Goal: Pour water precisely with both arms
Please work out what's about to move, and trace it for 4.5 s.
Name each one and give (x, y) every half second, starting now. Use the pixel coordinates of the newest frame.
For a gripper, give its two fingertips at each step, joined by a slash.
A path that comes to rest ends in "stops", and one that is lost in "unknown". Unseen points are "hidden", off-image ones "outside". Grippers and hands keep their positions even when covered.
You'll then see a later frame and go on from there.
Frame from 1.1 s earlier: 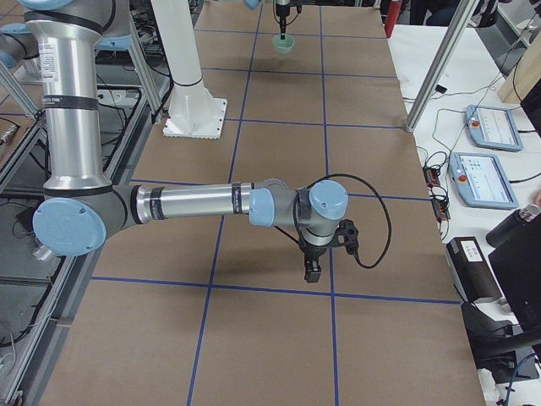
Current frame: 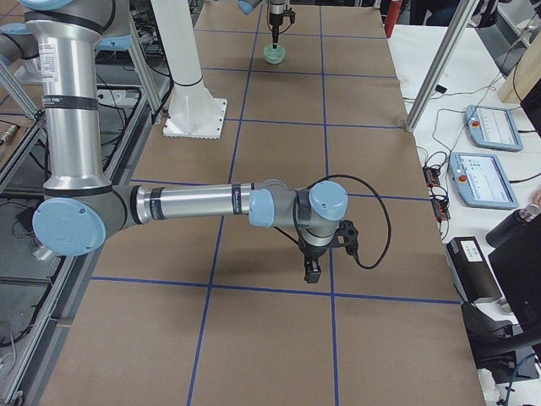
robot's left gripper: (274, 48)/(274, 50) (277, 43)/(276, 49) (300, 24)/(297, 33) (320, 1)/(318, 10) outside outside stops
robot's right gripper: (304, 250)/(308, 278) (304, 249)/(308, 278) (304, 250)/(308, 278) (301, 252)/(305, 280) (302, 253)/(304, 283) (306, 248)/(309, 278) (308, 242)/(312, 272) (307, 243)/(309, 273) (299, 251)/(300, 281) (297, 254)/(298, 284)

